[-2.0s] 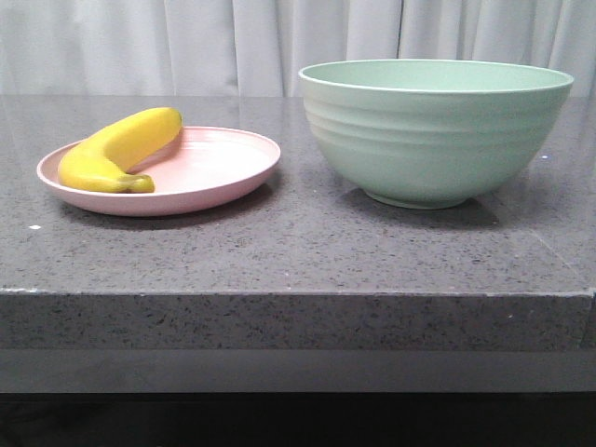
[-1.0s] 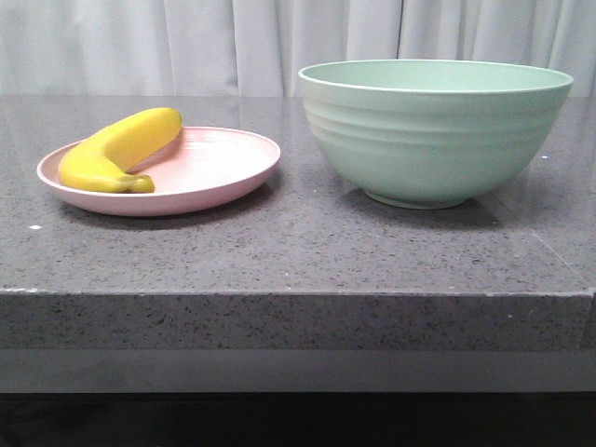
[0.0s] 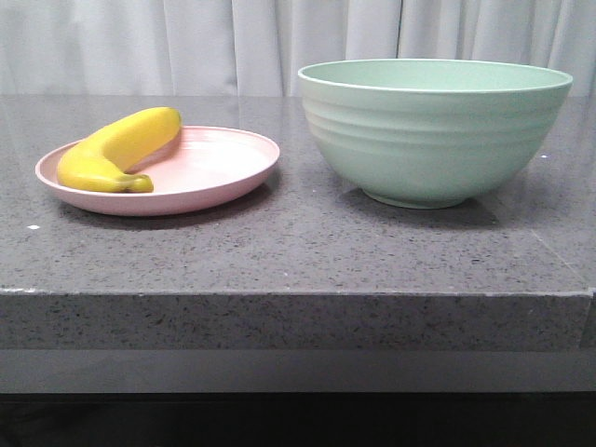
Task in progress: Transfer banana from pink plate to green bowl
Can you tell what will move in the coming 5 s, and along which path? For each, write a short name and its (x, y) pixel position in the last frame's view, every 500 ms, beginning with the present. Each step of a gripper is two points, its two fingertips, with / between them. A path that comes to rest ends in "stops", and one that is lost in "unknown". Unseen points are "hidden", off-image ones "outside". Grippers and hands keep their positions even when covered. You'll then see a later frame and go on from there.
left black gripper: outside outside outside (95, 66)/(2, 56) (111, 99)/(30, 89) (127, 133)/(59, 123) (141, 160)/(82, 151) outside outside outside outside

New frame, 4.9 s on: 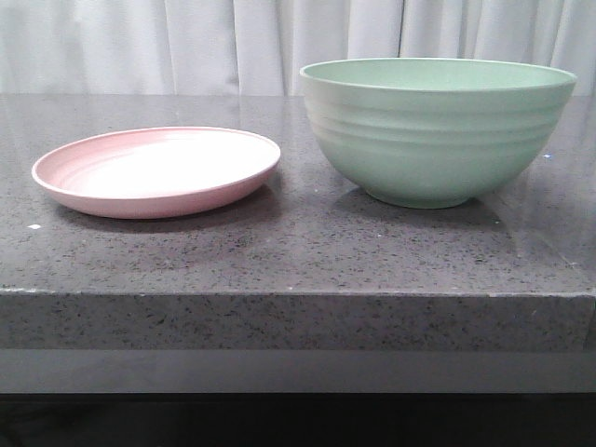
yellow banana: hidden hidden hidden (317, 9) (333, 28) (363, 59) (392, 91) (398, 98) stops

